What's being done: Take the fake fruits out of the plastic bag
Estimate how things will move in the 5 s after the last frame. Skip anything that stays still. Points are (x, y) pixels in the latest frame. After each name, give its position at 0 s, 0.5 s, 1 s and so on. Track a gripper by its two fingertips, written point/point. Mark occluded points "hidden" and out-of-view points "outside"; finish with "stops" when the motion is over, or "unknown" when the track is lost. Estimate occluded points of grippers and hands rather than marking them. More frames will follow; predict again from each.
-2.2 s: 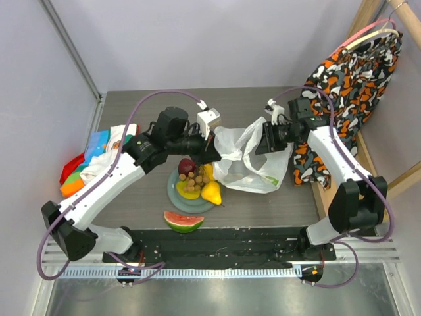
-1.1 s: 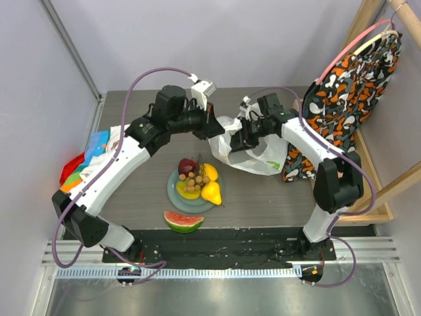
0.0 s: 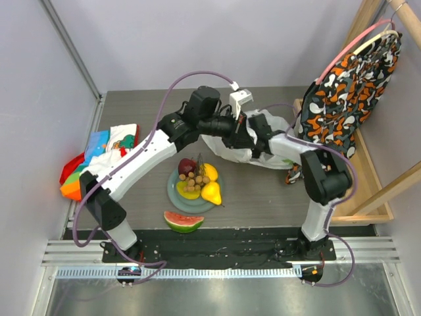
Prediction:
white plastic bag: (250, 140) (264, 154) (271, 159) (262, 152) (257, 150) (266, 161) (267, 162) (264, 158) (260, 156) (260, 154) (259, 160)
robot's left gripper: (255, 145)/(255, 146) (237, 167)/(237, 168) (240, 178)/(240, 179) (253, 166)/(253, 167) (254, 139)/(254, 139) (258, 144)/(258, 144) (266, 150)/(266, 150) (276, 157)/(276, 157) (293, 160)/(293, 160) (298, 155)/(298, 156) (261, 163)/(261, 163)
robot's right gripper: (231, 148)/(246, 154) (266, 157)/(283, 165) (251, 159)/(270, 166) (238, 148)/(254, 155) (251, 147)/(264, 149) (244, 165)/(258, 162) (238, 159)/(255, 161) (236, 155)/(254, 158) (228, 146)/(245, 148) (230, 150)/(238, 150) (254, 150)/(254, 150)

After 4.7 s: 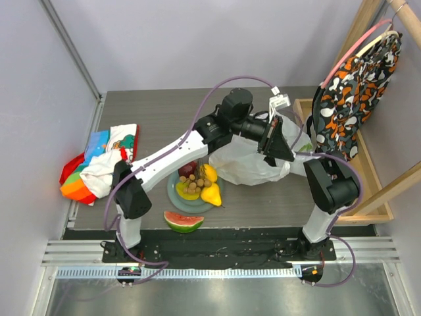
white plastic bag: (260, 153) (258, 164) (259, 165) (258, 158) (257, 151) (260, 140) (253, 119) (250, 118) (249, 120) stops
green star fruit: hidden hidden hidden hidden (257, 130) (264, 145) (241, 155) (225, 159) (227, 165) (193, 176) (191, 194)
robot's left gripper: (294, 158)/(294, 158) (250, 163)/(250, 163) (242, 170)/(242, 171) (254, 175)/(254, 176) (251, 157)/(251, 157) (243, 143)/(243, 143) (214, 100)/(228, 103) (152, 118)/(170, 119) (141, 134)/(158, 129) (131, 128)/(149, 120) (115, 125)/(136, 120)
robot's right gripper: (236, 149)/(236, 149) (257, 159)/(257, 159) (240, 169)/(258, 167) (223, 149)/(236, 149) (246, 142)/(256, 141) (259, 160)/(269, 155) (248, 163)/(253, 152) (223, 165)/(228, 159) (224, 168)/(232, 167) (198, 179)/(203, 170) (203, 218)/(201, 206)

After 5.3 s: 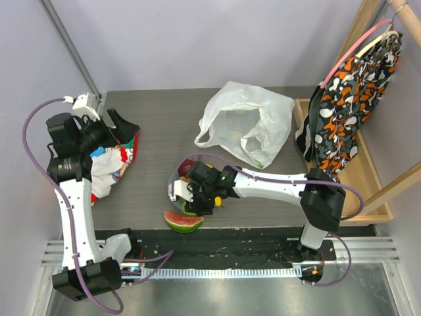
watermelon slice: (184, 222) (184, 222) (184, 222) (184, 222) (180, 219) (181, 195) (192, 177) (200, 176) (197, 173) stops
robot's left gripper: (117, 129)/(138, 126) (125, 131)/(143, 128) (129, 129)/(145, 127) (124, 124)/(141, 120) (120, 124)/(139, 121) (120, 123)/(139, 120) (121, 117)/(138, 112) (122, 116)/(139, 111) (124, 115)/(140, 111) (125, 115)/(140, 111) (124, 118)/(141, 114)
robot's right gripper: (199, 213)/(198, 201) (198, 213)/(197, 196) (204, 216)/(204, 197) (194, 223)/(191, 204) (181, 230)/(181, 218) (179, 218)/(179, 213) (199, 174)/(199, 168) (198, 182)/(198, 170) (196, 174)/(199, 158) (237, 157)/(243, 146) (231, 117)/(239, 107)

